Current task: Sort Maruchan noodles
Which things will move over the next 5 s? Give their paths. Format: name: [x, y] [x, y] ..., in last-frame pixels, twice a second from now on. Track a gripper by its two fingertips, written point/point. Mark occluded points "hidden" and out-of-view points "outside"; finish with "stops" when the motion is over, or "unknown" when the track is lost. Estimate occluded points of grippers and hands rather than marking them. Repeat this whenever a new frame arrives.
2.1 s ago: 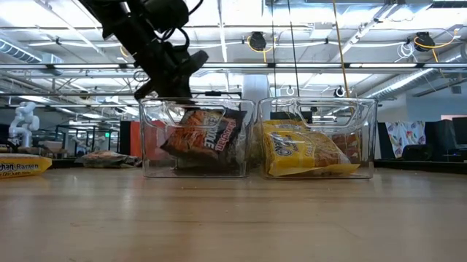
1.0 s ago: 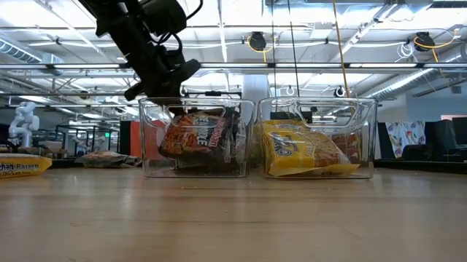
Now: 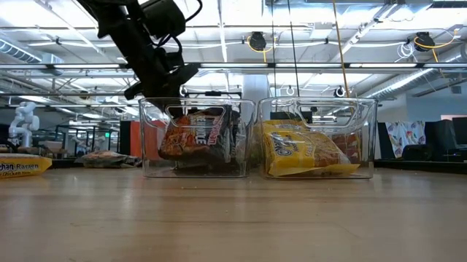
black and orange Maruchan noodle packet: [193, 138] [195, 148] [195, 151] stops
robot's left gripper: [179, 117]/[183, 116] [180, 100]/[184, 99] [171, 73]/[175, 71] [140, 47]/[142, 44] [120, 31]/[121, 26] [18, 13]/[13, 3] outside outside outside outside outside

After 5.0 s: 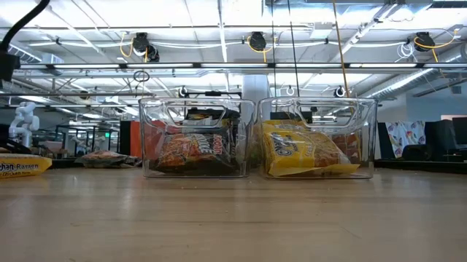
yellow Maruchan ramen packet: [16, 165] [16, 165] [15, 165] [14, 165] [28, 131] [82, 72] [167, 32] [245, 43] [292, 72] [293, 98] [285, 99]
robot's left gripper: outside outside outside outside [29, 91]/[29, 91] [98, 10]/[98, 10] outside [240, 3]/[240, 3] [286, 26]/[286, 26] [277, 50]/[277, 50] [285, 50]/[285, 50]

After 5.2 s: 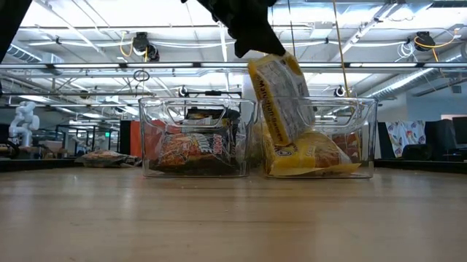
yellow Maruchan ramen packet: [282, 99] [293, 93] [296, 97] [313, 103] [329, 110] [333, 111] [333, 111] [333, 111] [333, 111] [328, 114] [320, 125]
robot's left gripper: [281, 53]/[282, 53] [284, 44]/[284, 44] [286, 47]/[286, 47] [291, 51]/[291, 50] [288, 56]/[288, 55] [267, 58]/[267, 57] [227, 11]/[227, 9] outside outside stops
robot's right gripper: outside outside outside outside outside outside outside [346, 4]/[339, 14] [345, 59]/[337, 63] [349, 77]/[348, 78] [310, 83]/[310, 83]

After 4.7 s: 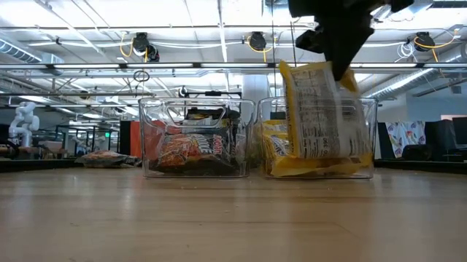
yellow Maruchan ramen packet: [325, 115] [317, 132] [317, 138] [317, 143] stops
robot's left gripper: outside outside outside outside [115, 12]/[114, 10] [61, 22]/[59, 19] outside outside outside outside outside
robot's right gripper: [336, 79]/[336, 80] [310, 99]/[310, 99] [304, 106]/[304, 106] [303, 86]/[299, 87] [291, 4]/[290, 7] outside outside outside outside outside outside

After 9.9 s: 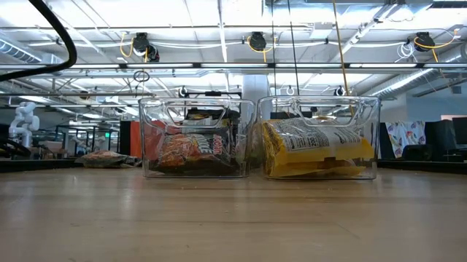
green and red noodle packet: hidden hidden hidden [46, 93] [115, 60] [168, 51] [198, 81] [217, 88] [228, 95] [228, 111] [228, 121]
robot's left gripper: outside outside outside [62, 74]/[62, 74] [128, 29]/[128, 29] [173, 26]/[173, 26] [202, 63]/[202, 63] [221, 68]/[221, 68] [232, 70]/[232, 70] [230, 94]/[230, 94] [229, 97]/[229, 97]

